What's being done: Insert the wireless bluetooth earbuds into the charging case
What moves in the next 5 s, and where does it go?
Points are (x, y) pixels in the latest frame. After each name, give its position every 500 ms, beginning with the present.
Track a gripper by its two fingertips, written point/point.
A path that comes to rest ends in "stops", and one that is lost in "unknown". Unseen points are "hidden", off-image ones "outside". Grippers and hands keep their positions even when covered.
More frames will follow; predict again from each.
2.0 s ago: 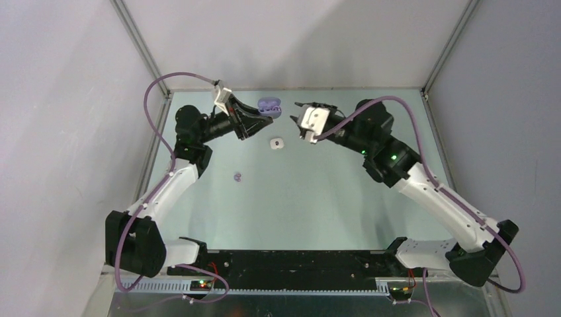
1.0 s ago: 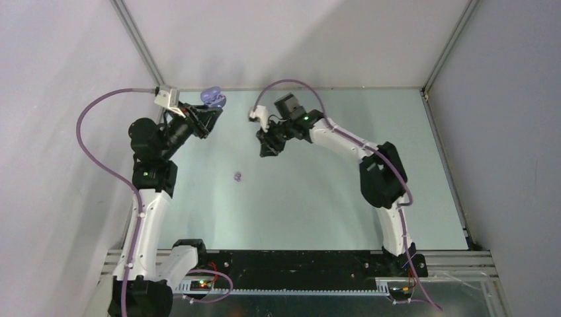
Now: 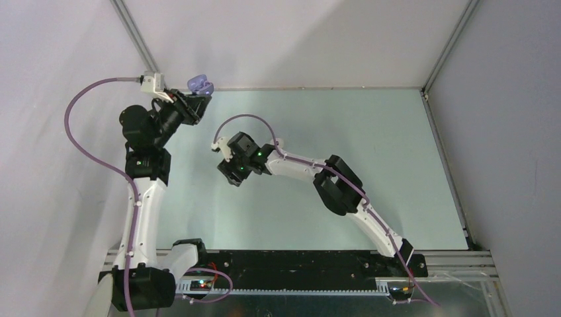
robot's right gripper: (231, 182)/(239, 171) (245, 175)/(252, 163) (259, 171)/(262, 163) (261, 167)/(261, 163) (256, 167)/(255, 165) (254, 171)/(254, 170) (244, 174)/(244, 173) (259, 180)/(258, 178) (255, 174)/(253, 171) stops

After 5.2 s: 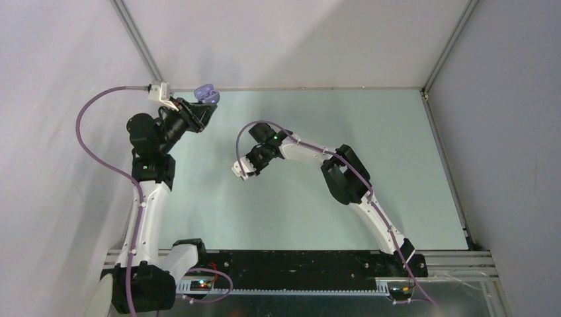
robot's right gripper: (249, 170)/(247, 168) (248, 167)/(248, 167) (253, 166)/(251, 163) (247, 171)/(243, 161) (243, 172)/(241, 166) (262, 169)/(264, 165) (285, 173)/(285, 171) (247, 177)/(246, 176) (244, 177)/(243, 175) (248, 176)/(246, 173) (247, 170)/(246, 168)

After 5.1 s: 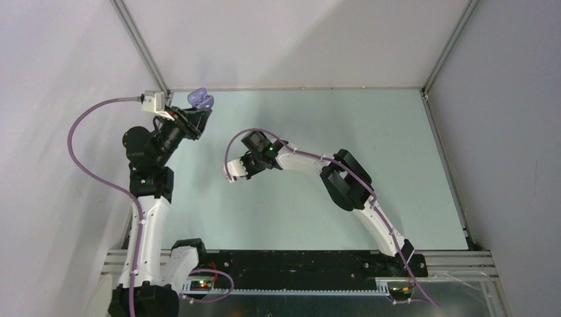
purple charging case: (201, 99) (219, 99) (254, 106) (261, 108) (262, 109) (266, 108) (271, 108) (269, 107) (265, 105) (261, 104) (258, 103)
purple earbud: hidden (270, 130) (281, 126) (313, 135) (348, 149) (357, 162) (357, 172) (357, 173) stops
robot's left gripper: (204, 107)/(209, 108) (220, 106)/(224, 108) (256, 111)/(258, 116) (266, 121)/(268, 126) (260, 115)/(263, 120) (267, 118)/(270, 122) (270, 114)/(272, 119) (268, 109)/(271, 114) (262, 112)/(265, 117) (258, 110)/(261, 115) (255, 109)/(258, 114)
robot's right gripper: (247, 168)/(247, 167) (265, 141)/(265, 141) (286, 129)/(286, 129) (290, 126)/(290, 126) (350, 141)/(350, 141) (355, 166)/(355, 166) (353, 147)/(364, 156) (344, 128)/(347, 122) (349, 160)/(345, 155) (352, 163)/(347, 158) (358, 176)/(353, 172)

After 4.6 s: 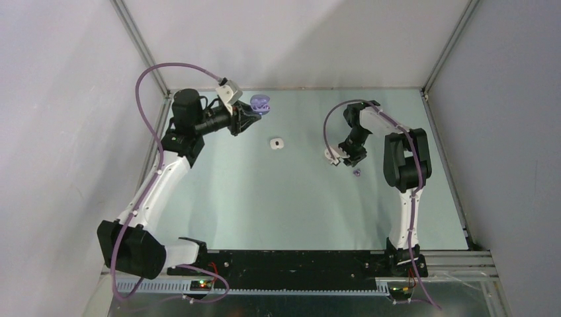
purple charging case: (260, 104) (258, 103) (258, 104) (258, 103) (263, 102) (280, 99) (287, 87) (286, 83) (286, 82) (255, 82) (241, 88)
purple earbud: (357, 173) (359, 176) (356, 179) (351, 176) (341, 146) (310, 100) (296, 83) (299, 115) (310, 171) (293, 173) hidden
robot's left gripper: (257, 110)/(260, 115) (255, 109)/(258, 114) (255, 113)/(259, 117) (256, 109)/(259, 114) (263, 110)/(266, 113) (279, 106)/(283, 110) (286, 94)/(290, 98) (288, 90)/(292, 94) (287, 89)/(292, 94) (259, 88)/(264, 91) (237, 98)/(243, 100)
robot's right gripper: (353, 167)/(348, 162) (359, 177)/(354, 172) (359, 177)/(358, 177) (350, 173)/(350, 173) (344, 142)/(344, 142) (316, 95)/(316, 94) (300, 76)/(301, 76) (293, 79)/(294, 78) (290, 79)/(290, 79) (329, 81)/(330, 80) (302, 154)/(302, 154)

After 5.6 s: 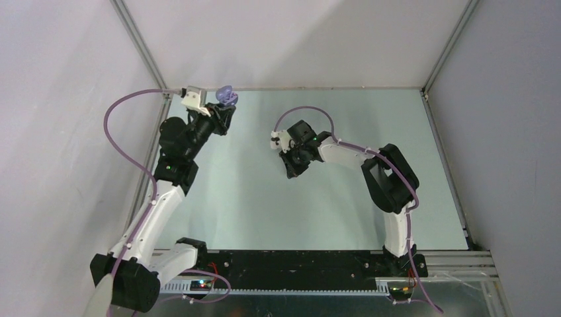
robot's left gripper: (228, 104)/(233, 105) (227, 105)/(233, 106) (227, 106)/(233, 108) (227, 106)/(233, 107) (227, 108)/(233, 109) (227, 115)/(233, 117) (226, 113)/(231, 115) stops
robot's right gripper: (289, 176)/(289, 176) (289, 172)/(289, 172) (289, 177)/(289, 177) (290, 175)/(291, 174) (307, 170)/(306, 166) (311, 187)/(308, 184) (308, 186)/(305, 183) (308, 184)/(305, 180) (306, 180)/(302, 177) (302, 178)/(299, 176) (293, 170)/(293, 170)

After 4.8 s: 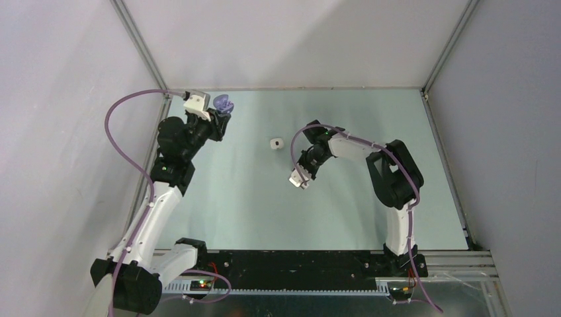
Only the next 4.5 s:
purple charging case: (223, 104) (223, 104) (224, 105) (223, 106) (222, 107) (224, 106) (239, 106) (254, 108) (252, 110) (250, 111)
robot's left gripper: (223, 112)/(229, 114) (222, 112)/(228, 113) (224, 112)/(229, 114) (223, 114)/(229, 116) (222, 114)/(228, 116) (221, 115)/(227, 117) (242, 116)/(246, 118) (254, 113)/(257, 117) (249, 117)/(253, 121) (248, 118)/(252, 122)
robot's right gripper: (296, 173)/(294, 172) (294, 173)/(294, 173) (296, 165)/(295, 163) (294, 167)/(290, 164) (294, 169)/(290, 166) (291, 166)/(291, 166) (296, 149)/(296, 149) (332, 184)/(332, 184) (336, 194)/(336, 194) (338, 196)/(337, 195)

